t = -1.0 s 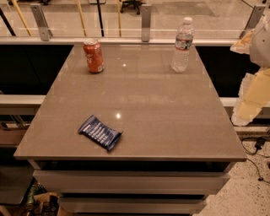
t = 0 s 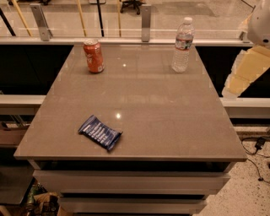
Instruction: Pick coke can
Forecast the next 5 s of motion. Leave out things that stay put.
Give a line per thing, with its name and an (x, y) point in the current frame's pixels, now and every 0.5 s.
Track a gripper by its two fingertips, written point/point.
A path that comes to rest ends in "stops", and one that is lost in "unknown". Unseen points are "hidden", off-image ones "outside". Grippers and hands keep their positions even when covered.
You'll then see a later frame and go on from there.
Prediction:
robot gripper: (228, 96)/(240, 27) (217, 77)/(238, 14) (206, 59)/(235, 1) (201, 61)/(229, 1) (184, 67)/(211, 8) (160, 72)/(186, 19) (143, 73)/(173, 27) (128, 73)/(159, 34) (109, 73)/(141, 40) (107, 73)/(138, 41) (101, 73)/(130, 43)

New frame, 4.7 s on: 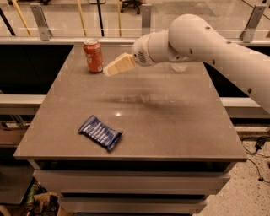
red coke can: (94, 56) (94, 56) (94, 56) (94, 56) (94, 56) (91, 57) (87, 58) (86, 58) (85, 59) (82, 54) (81, 44)
robot gripper: (106, 73)/(136, 42) (99, 73)/(127, 43) (90, 72)/(117, 44) (82, 72)/(107, 45) (79, 69)/(101, 46) (80, 64)/(94, 49) (81, 61)/(88, 51) (80, 61)/(87, 51) (79, 62)/(86, 51) (78, 57)/(84, 47) (76, 48)/(82, 36)

